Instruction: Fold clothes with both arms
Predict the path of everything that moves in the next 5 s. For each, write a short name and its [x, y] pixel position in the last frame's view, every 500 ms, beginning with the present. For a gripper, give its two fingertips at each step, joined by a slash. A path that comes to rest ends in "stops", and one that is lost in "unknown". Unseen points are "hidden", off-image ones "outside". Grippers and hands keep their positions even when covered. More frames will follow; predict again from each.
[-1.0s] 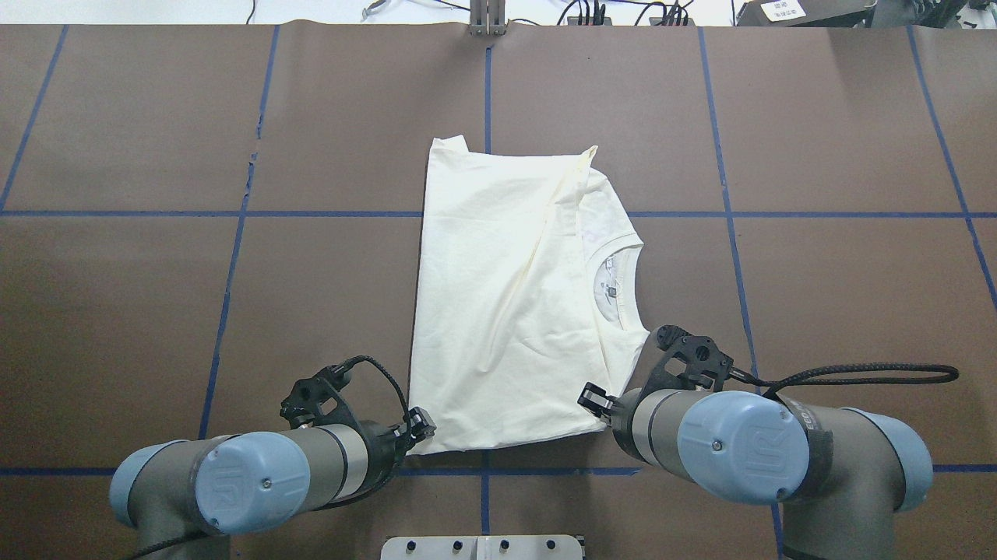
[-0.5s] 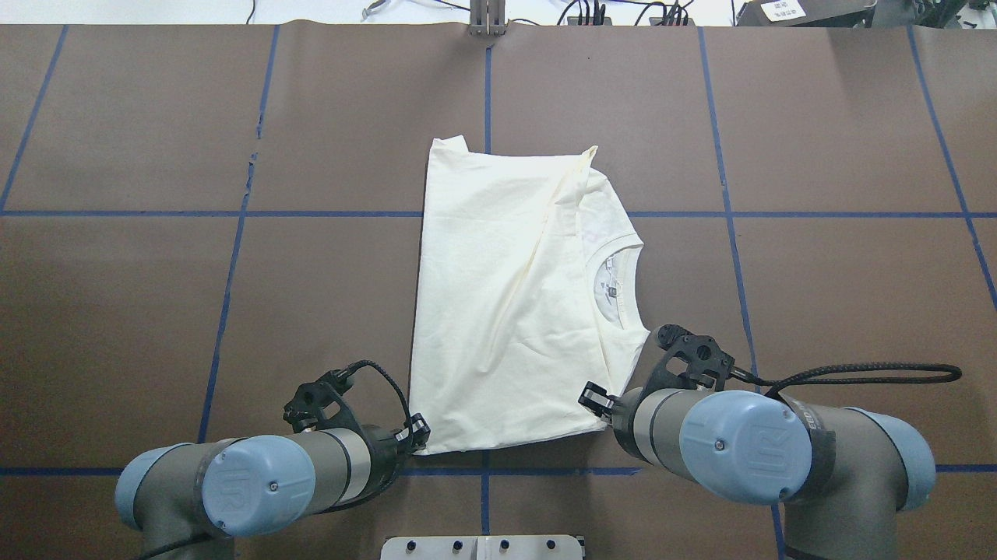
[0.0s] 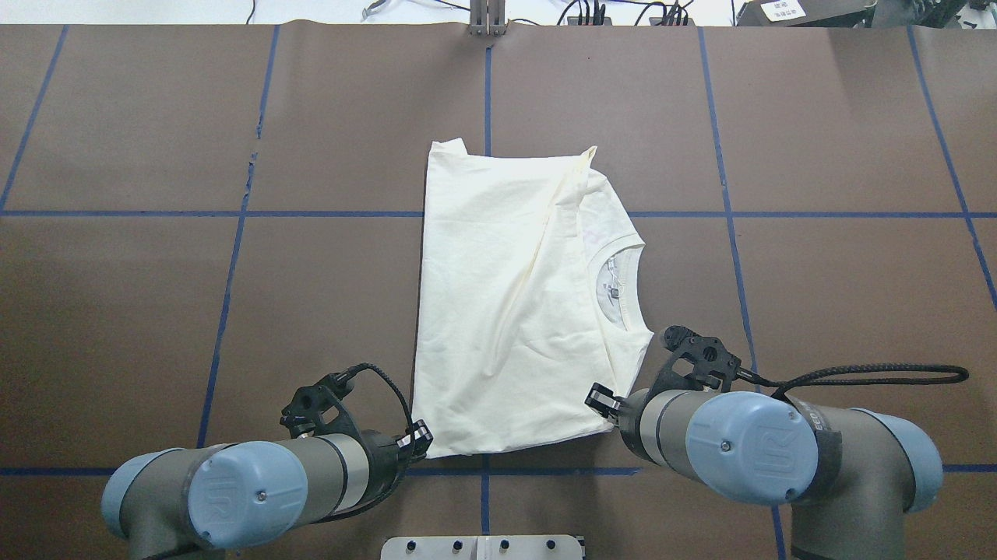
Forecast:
white t-shirt: [523, 303] [528, 290] [533, 276] [537, 267] [533, 264] [527, 257] stops
robot's left gripper: [420, 451]/[421, 450] [434, 437]/[435, 436] [431, 282]/[432, 281] [430, 222]/[431, 222] [436, 212]/[437, 212] [427, 192]/[428, 191] [424, 185]/[448, 171] [448, 247]/[448, 247] [436, 288]/[436, 288] [413, 269]/[413, 269] [314, 239]/[314, 239]
robot's right gripper: [610, 413]/[613, 415] [636, 424]/[638, 425] [628, 308]/[631, 309] [619, 235]/[621, 237] [607, 225]/[609, 226] [596, 216]/[598, 217] [592, 209]/[601, 214] [597, 183]/[639, 210] [607, 175]/[658, 207] [618, 174]/[670, 207] [714, 196]/[771, 220]

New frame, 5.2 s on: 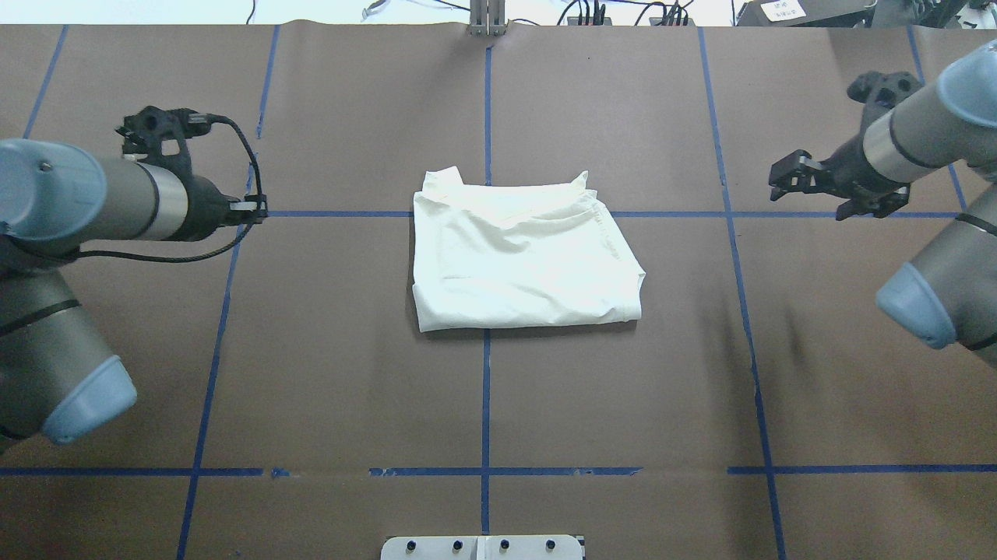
robot's left gripper: [249, 211]/[250, 211] [6, 109]/[7, 109] outside outside outside outside outside outside stops
robot's right gripper: [783, 197]/[843, 214] [975, 194]/outside outside outside outside outside outside stops

